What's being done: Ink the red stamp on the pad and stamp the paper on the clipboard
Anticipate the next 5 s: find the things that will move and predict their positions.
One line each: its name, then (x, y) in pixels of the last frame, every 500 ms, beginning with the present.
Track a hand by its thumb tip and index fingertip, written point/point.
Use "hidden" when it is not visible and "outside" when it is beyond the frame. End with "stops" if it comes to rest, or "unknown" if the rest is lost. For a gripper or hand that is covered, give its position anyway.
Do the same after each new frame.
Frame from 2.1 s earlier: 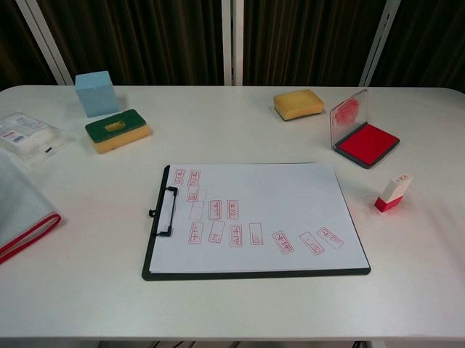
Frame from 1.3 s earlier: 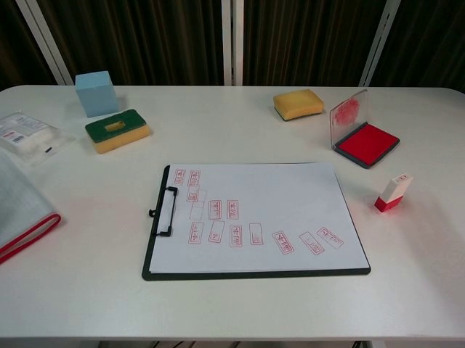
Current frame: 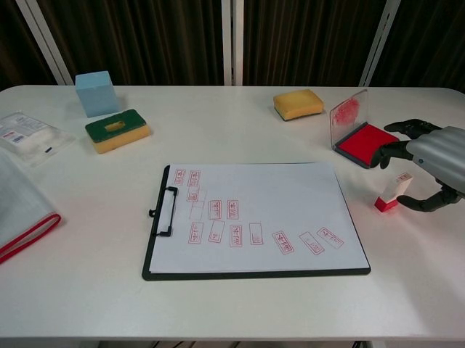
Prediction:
red and white stamp: (393, 192) (393, 192) (393, 191) (396, 173) (393, 140) (382, 130) (381, 132) (378, 134) (378, 135) (380, 136) (381, 120)
right robot hand: (398, 198)/(372, 165) (394, 194)/(382, 178) (395, 194)/(387, 182) (397, 177)/(390, 163) (393, 142)/(387, 129) (382, 131)/(375, 119) (380, 133)/(374, 121) (378, 136)/(371, 124) (377, 138)/(371, 126) (379, 141)/(372, 128) (380, 123)/(375, 112)

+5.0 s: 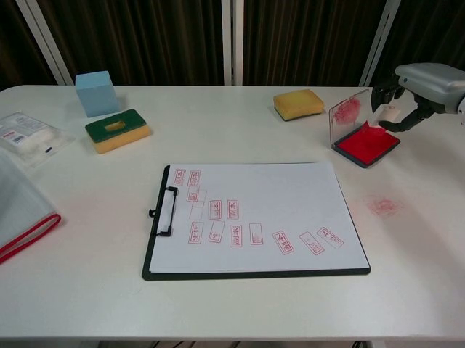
red and white stamp: (381, 120) (359, 138) (308, 173) (282, 188) (271, 198) (268, 201) (265, 203) (263, 203) (262, 203) (263, 203) (256, 190)
right robot hand: (380, 123)/(375, 112) (360, 142)/(351, 130) (311, 177)/(300, 166) (284, 193)/(273, 182) (272, 204)/(261, 191) (267, 207)/(258, 193) (264, 209)/(255, 196) (263, 210)/(254, 196) (261, 210)/(253, 196) (262, 211)/(254, 196) (255, 197)/(246, 182)

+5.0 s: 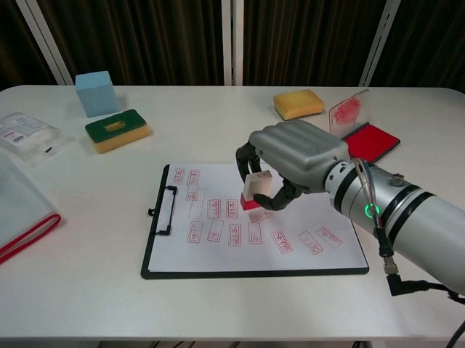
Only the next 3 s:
red and white stamp: (256, 190) (313, 140) (386, 172) (393, 190) (394, 195) stops
right robot hand: (255, 197)/(246, 182) (312, 147)/(304, 131) (385, 178)/(377, 164) (393, 196)/(384, 182) (394, 201)/(381, 184) (398, 200)/(367, 167) outside

